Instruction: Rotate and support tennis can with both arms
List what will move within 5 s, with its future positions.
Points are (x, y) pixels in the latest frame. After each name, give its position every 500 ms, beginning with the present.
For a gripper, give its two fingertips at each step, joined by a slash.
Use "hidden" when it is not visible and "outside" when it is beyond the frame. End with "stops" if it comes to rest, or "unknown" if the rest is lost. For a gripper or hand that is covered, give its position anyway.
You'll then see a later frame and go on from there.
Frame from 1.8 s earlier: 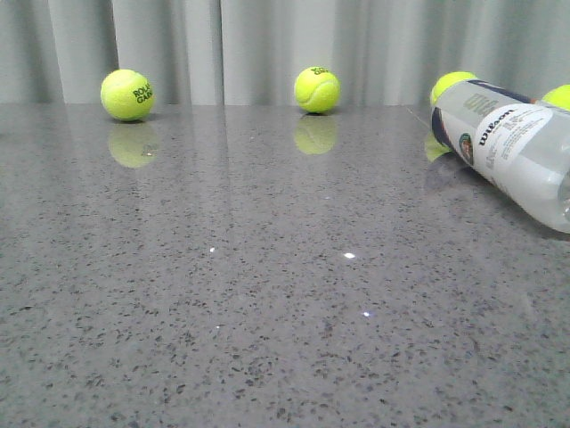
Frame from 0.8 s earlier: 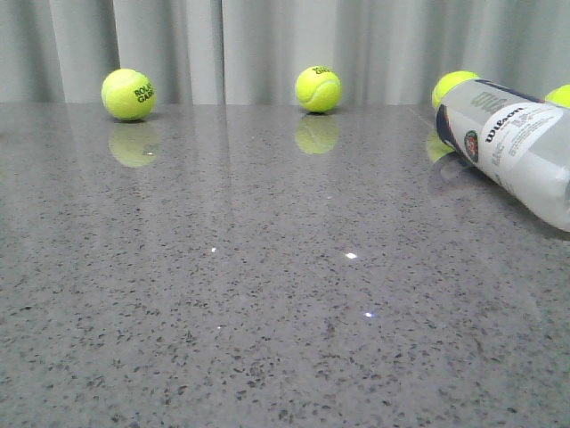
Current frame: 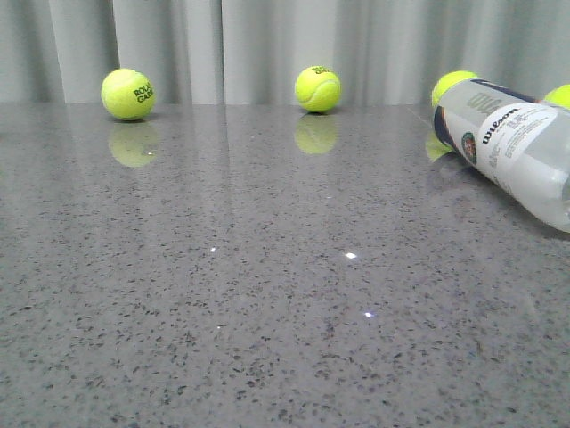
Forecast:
white Wilson tennis can: (517, 152) (518, 152) (518, 151) (496, 123) (445, 89) (396, 113) (347, 137) (328, 148) (336, 172) (351, 203) (343, 189)
right gripper: outside outside (486, 110)/(568, 101) (461, 120)/(539, 108) (421, 99)/(470, 81) (388, 130)/(410, 101) (355, 161)/(351, 122) (360, 132)/(335, 68) (423, 109)/(405, 90) (448, 31)/(434, 15) outside

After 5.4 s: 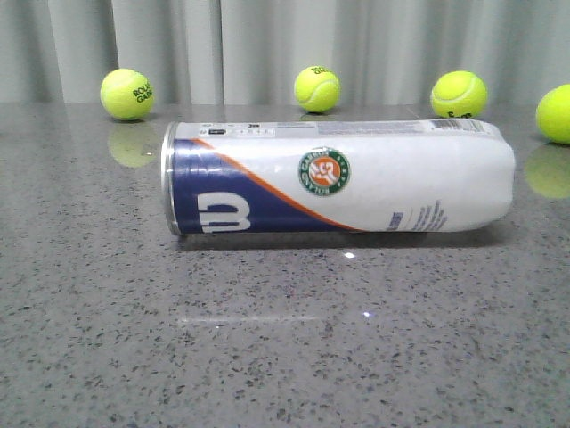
white Wilson tennis can: (338, 177) (331, 161) (330, 157) (339, 179) (346, 197) (361, 151) (265, 71) (177, 33) (178, 58) (206, 66) (194, 71)
left gripper: outside outside outside outside (216, 103)/(168, 175) (262, 51)/(241, 87) outside outside outside outside outside

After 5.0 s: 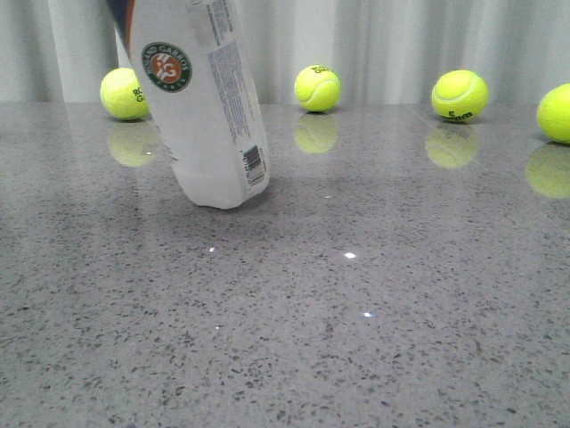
white Wilson tennis can: (193, 71) (230, 70) stops

